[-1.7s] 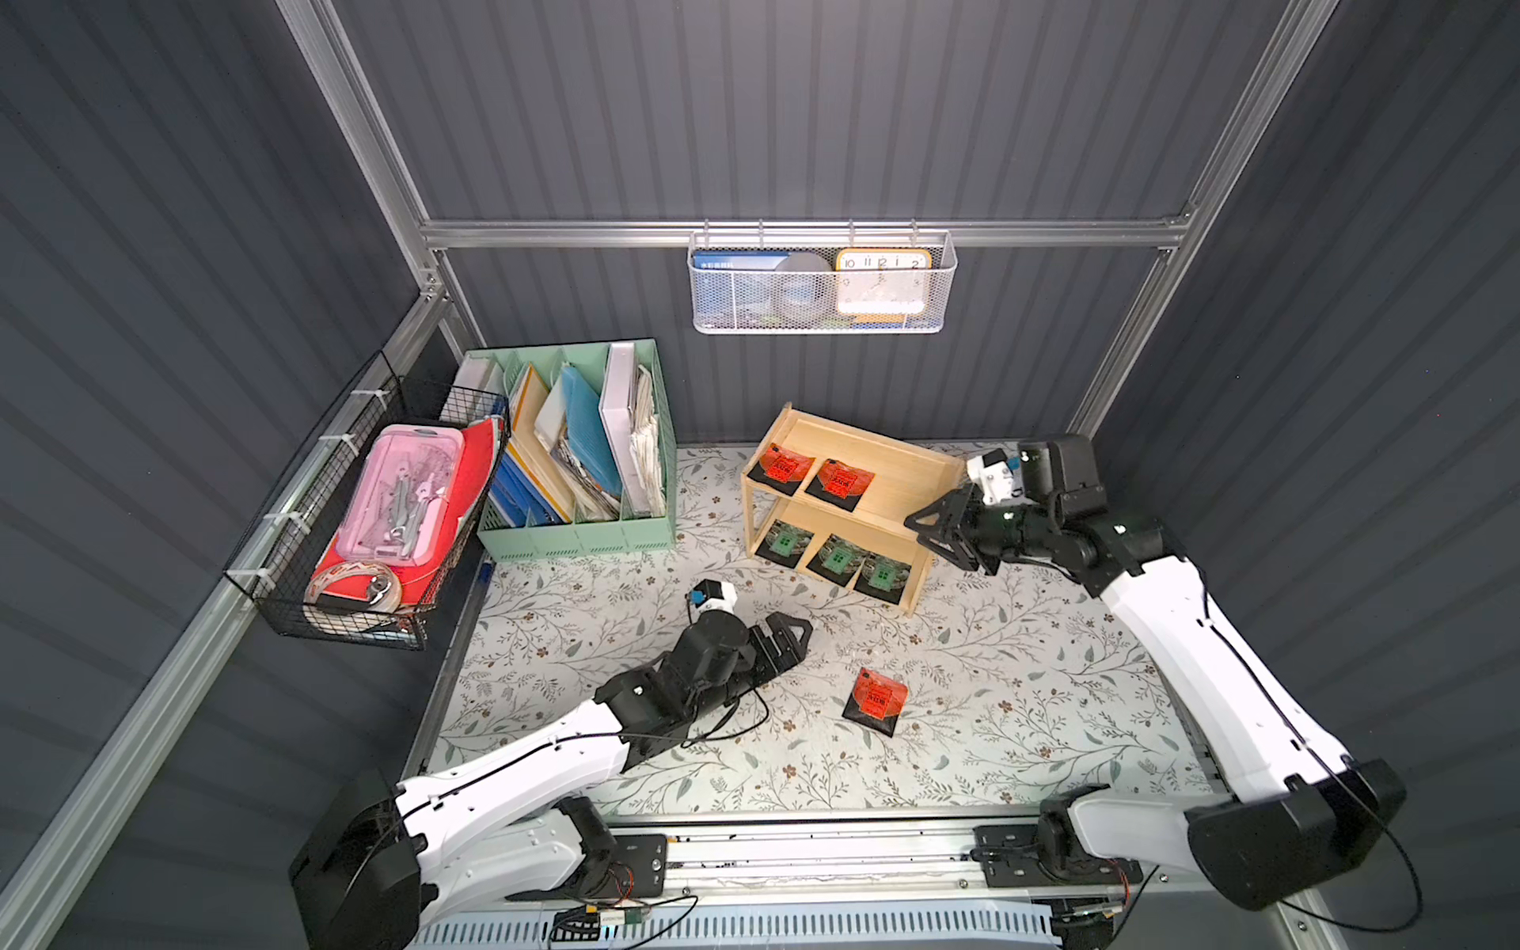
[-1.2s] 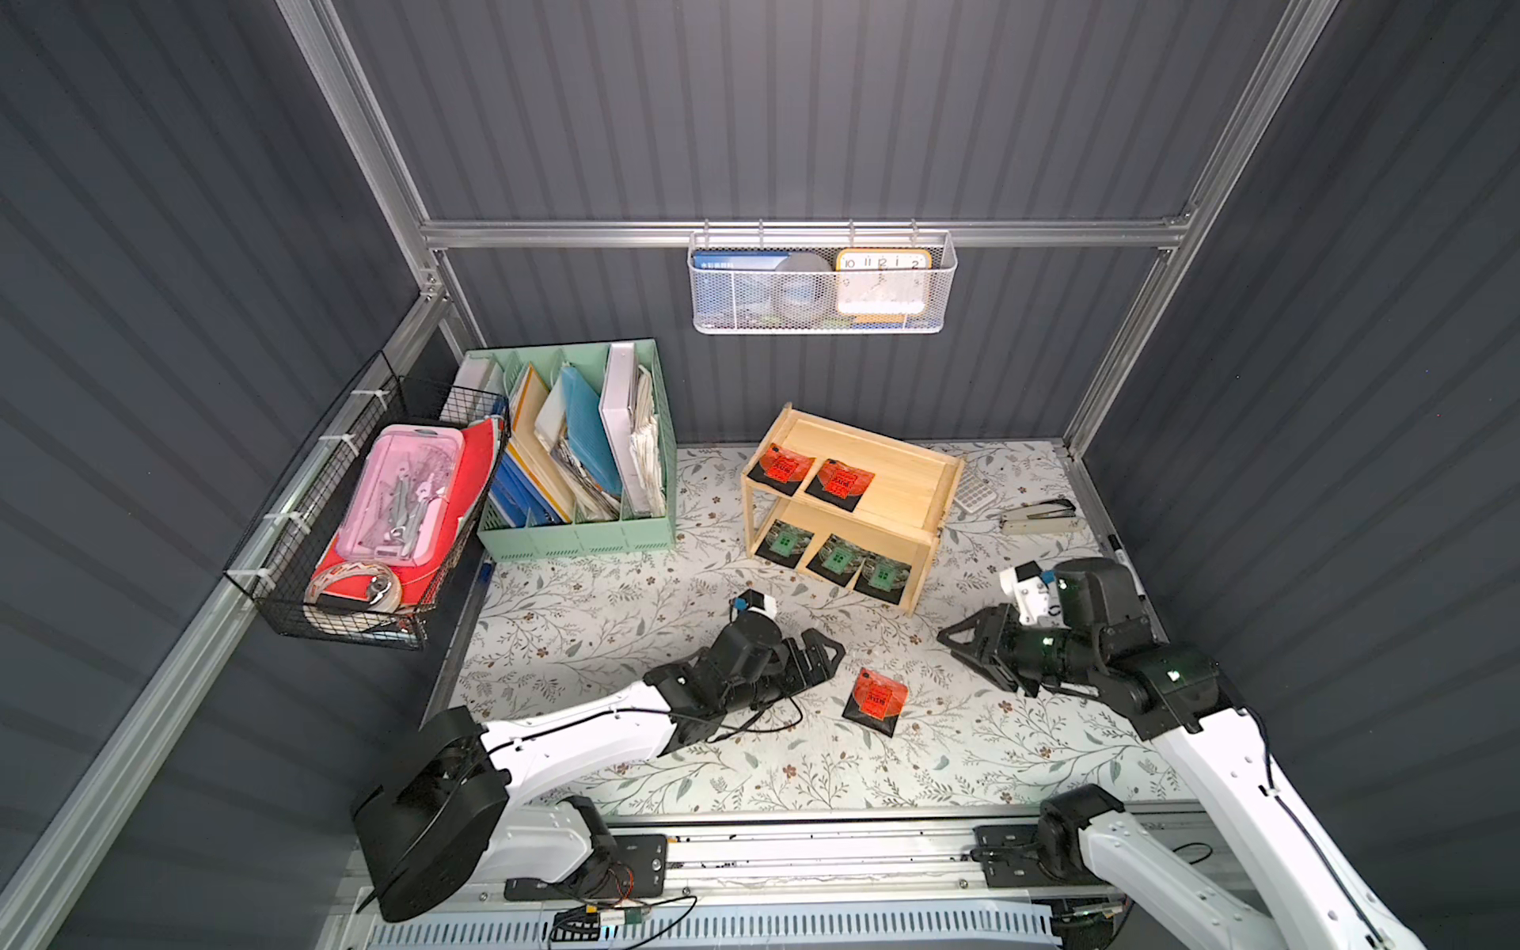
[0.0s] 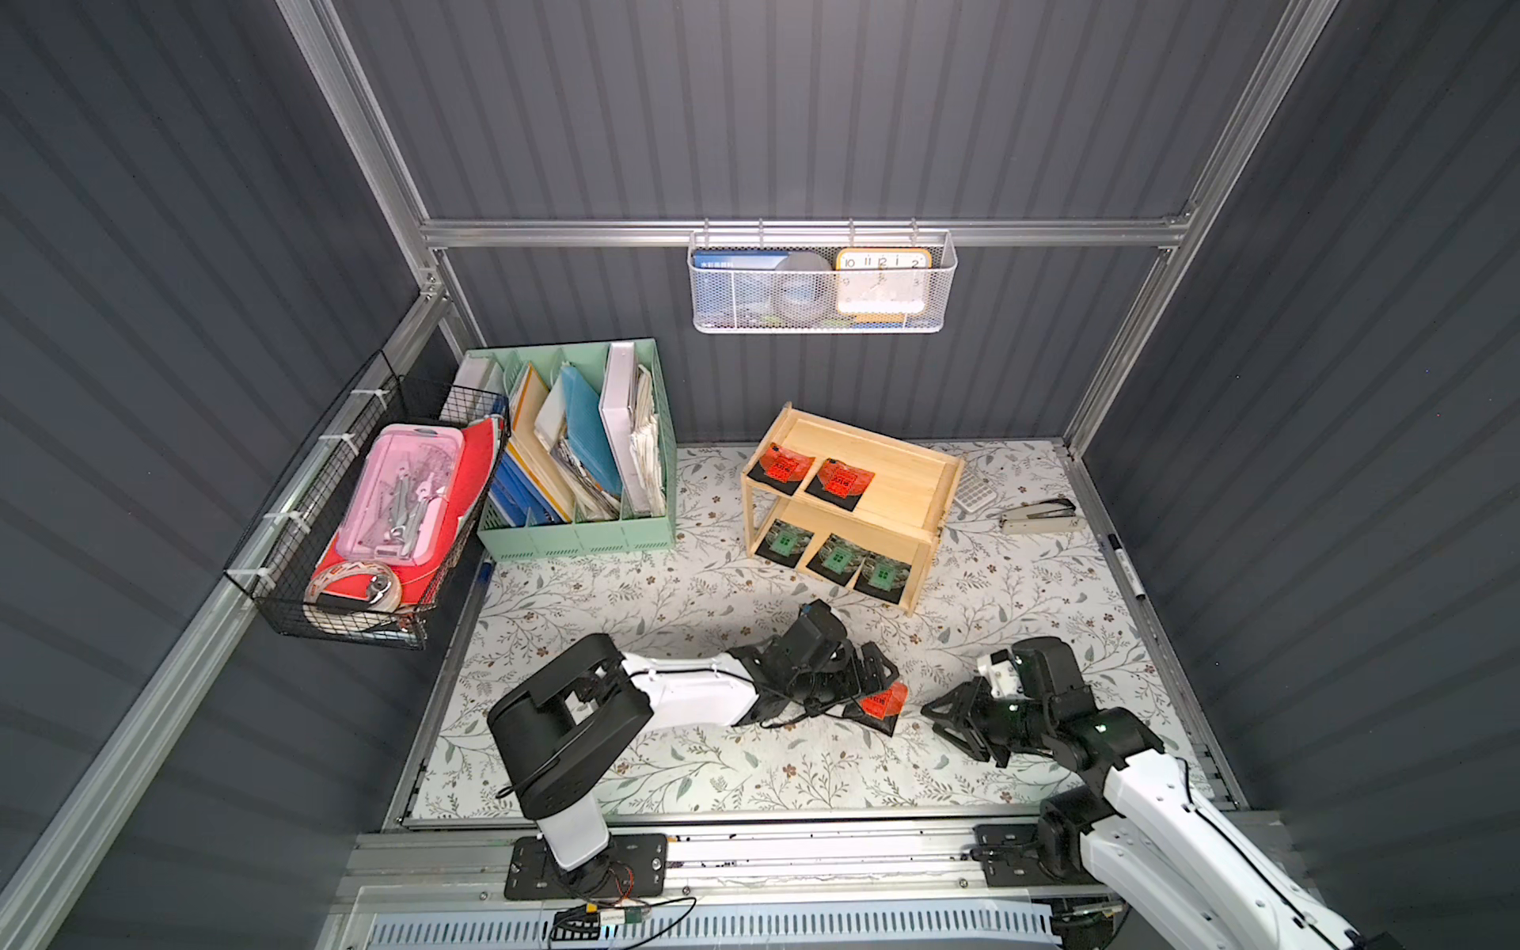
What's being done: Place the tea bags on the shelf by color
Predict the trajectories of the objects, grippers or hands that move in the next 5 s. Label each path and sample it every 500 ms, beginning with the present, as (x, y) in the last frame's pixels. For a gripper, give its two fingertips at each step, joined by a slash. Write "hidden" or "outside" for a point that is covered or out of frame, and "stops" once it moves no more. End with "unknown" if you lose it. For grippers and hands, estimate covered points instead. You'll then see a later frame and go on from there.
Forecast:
red and black tea bag: (876, 705) (878, 704) (879, 703) (879, 703) (879, 703) (879, 703) (879, 703) (887, 692) (903, 661) (913, 609) (914, 553)
robot's left gripper: (852, 691)/(898, 674) (855, 696)/(902, 679) (859, 695)/(905, 679) (859, 695)/(906, 679) (861, 696)/(908, 679) (863, 696)/(909, 680) (863, 696)/(909, 680) (851, 697)/(900, 679) (813, 668)/(865, 645) (773, 660)/(825, 633) (747, 662)/(795, 632)
robot's right gripper: (924, 710)/(935, 725) (917, 707)/(927, 721) (911, 705)/(920, 719) (904, 704)/(913, 716) (895, 696)/(904, 708) (893, 696)/(899, 704) (897, 700)/(899, 703) (901, 696)/(901, 696) (916, 662)/(916, 662) (936, 606)/(936, 606) (929, 553)/(929, 553)

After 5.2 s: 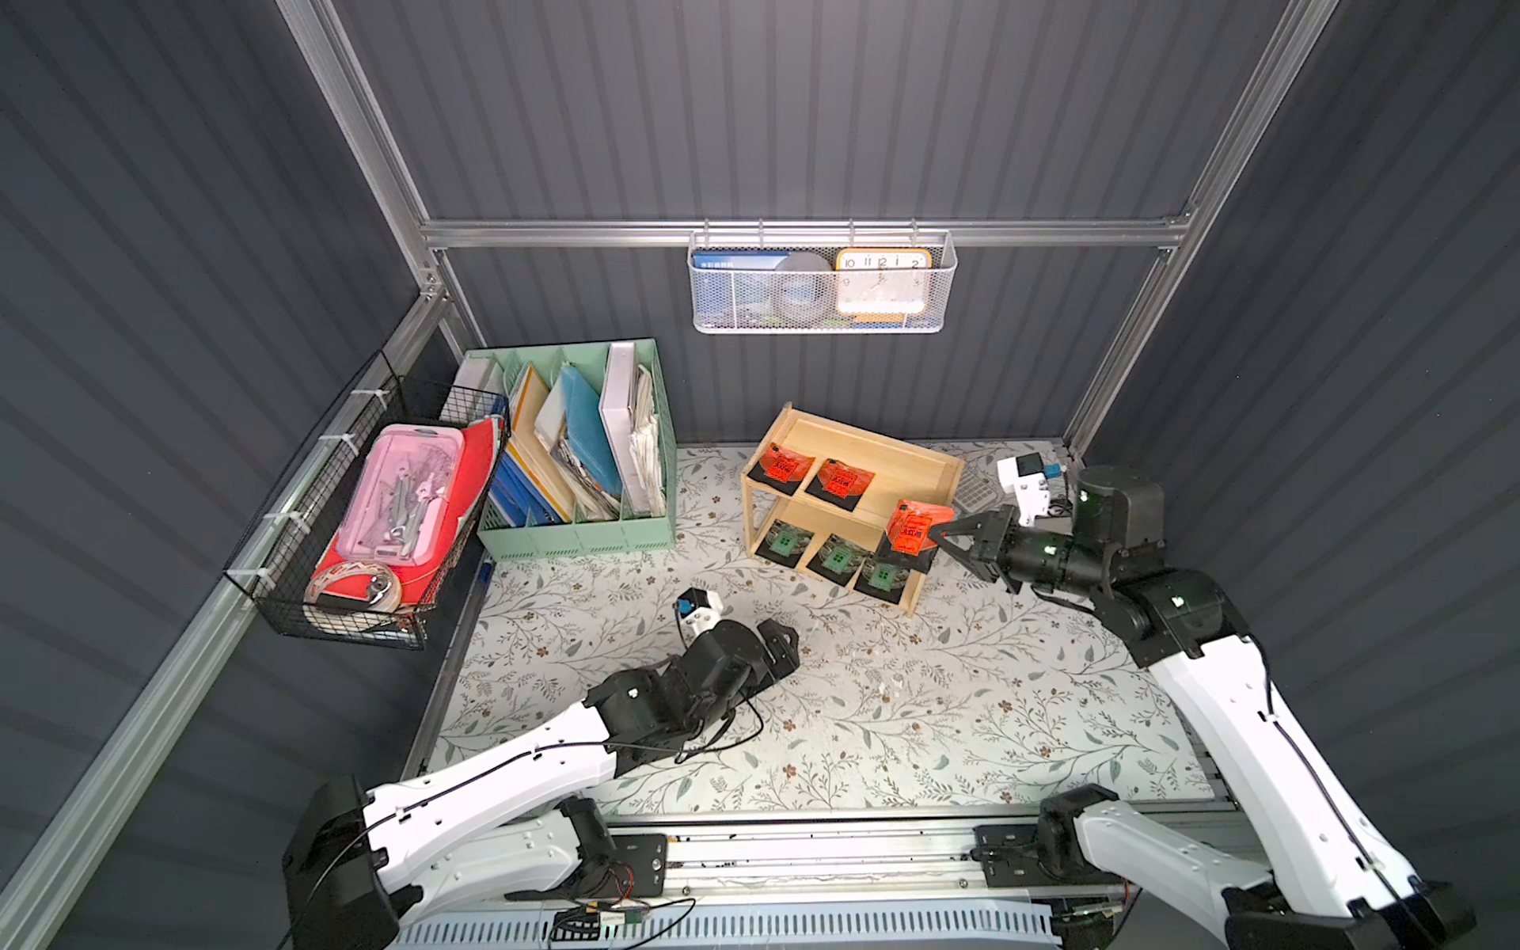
red and black tea bag: (914, 534) (913, 506) (908, 489) (901, 491) stops
robot's left gripper: (746, 662)/(794, 632) (745, 661)/(793, 630) (745, 661)/(793, 630) (745, 662)/(793, 630) (743, 661)/(790, 628) (743, 661)/(790, 628) (743, 661)/(790, 628) (743, 661)/(789, 628) (742, 663)/(788, 629) (739, 662)/(786, 628) (698, 622)/(757, 599)
robot's right gripper: (931, 533)/(931, 533) (932, 491)/(932, 491) (922, 486)/(922, 486) (913, 487)/(913, 487) (912, 488)/(912, 488) (913, 485)/(918, 492) (915, 486)/(922, 496) (915, 487)/(924, 497) (921, 484)/(932, 497) (924, 486)/(936, 500) (948, 510)/(990, 535)

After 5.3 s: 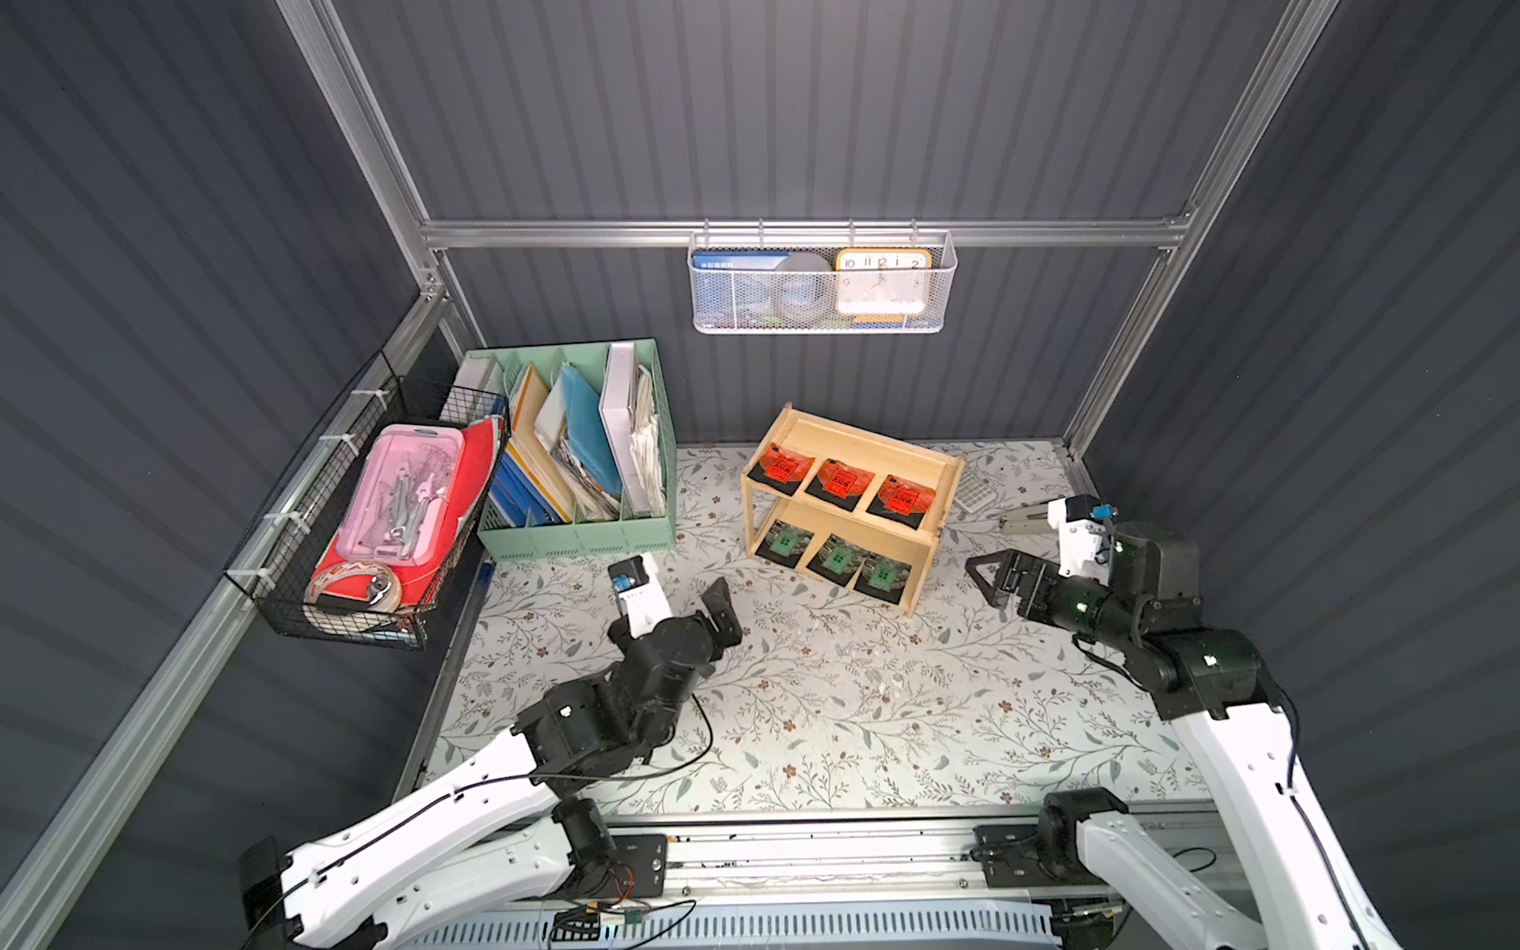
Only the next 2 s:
robot's left gripper: (658, 598)/(722, 578) (623, 564)/(688, 546) (580, 548)/(642, 534) (579, 557)/(635, 550) (570, 549)/(625, 539)
robot's right gripper: (969, 565)/(1016, 577) (990, 602)/(1045, 613) (984, 605)/(1041, 610) (975, 595)/(1033, 598) (978, 586)/(1034, 589)

